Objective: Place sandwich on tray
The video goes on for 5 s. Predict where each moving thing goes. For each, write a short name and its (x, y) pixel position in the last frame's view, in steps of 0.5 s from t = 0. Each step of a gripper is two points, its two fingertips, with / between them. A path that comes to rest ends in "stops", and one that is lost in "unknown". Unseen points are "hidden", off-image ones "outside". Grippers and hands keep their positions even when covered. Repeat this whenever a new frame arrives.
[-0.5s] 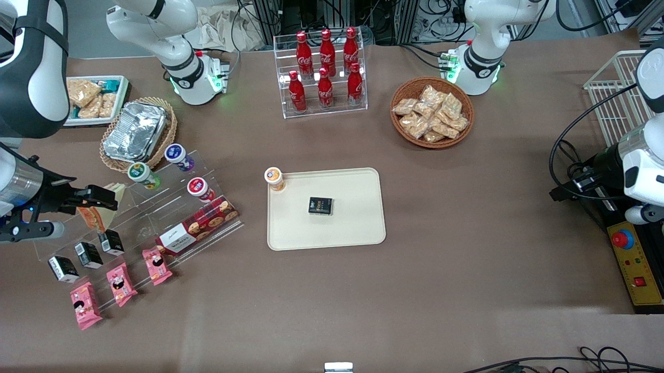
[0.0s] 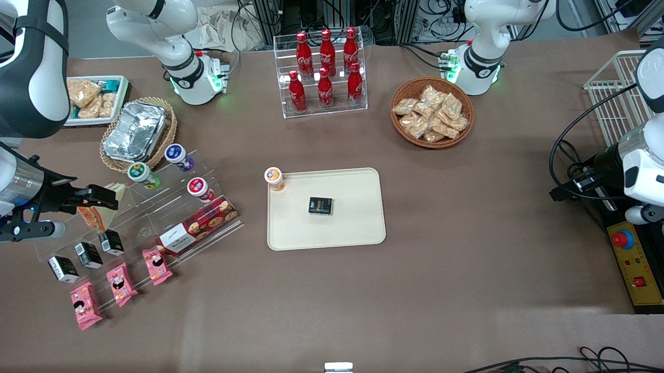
wrapped triangular sandwich: (101, 206) (101, 206) (101, 206) (101, 206) (101, 206) (101, 206) (101, 206) (86, 208) (75, 213) (140, 216) (236, 216)
gripper: (78, 210)/(116, 206) (69, 201)/(107, 198) (41, 192)/(81, 193) (50, 197)/(85, 200) (68, 201)/(100, 204) (75, 203)/(105, 206) (85, 204)/(105, 206) (79, 209)/(92, 209) (51, 211)/(66, 207) (123, 219)/(135, 208) (231, 212)/(238, 199)

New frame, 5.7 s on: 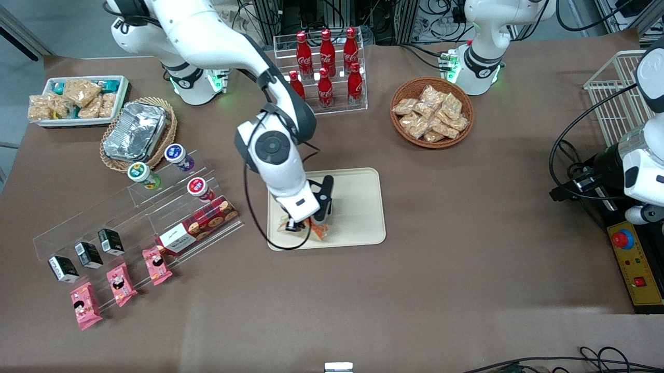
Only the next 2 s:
wrapped triangular sandwich: (307, 225) (323, 225) stops
gripper: (301, 227)/(305, 216) (321, 223)/(324, 212) (312, 238)/(319, 215) (243, 249)/(263, 222) (158, 231)/(189, 213)

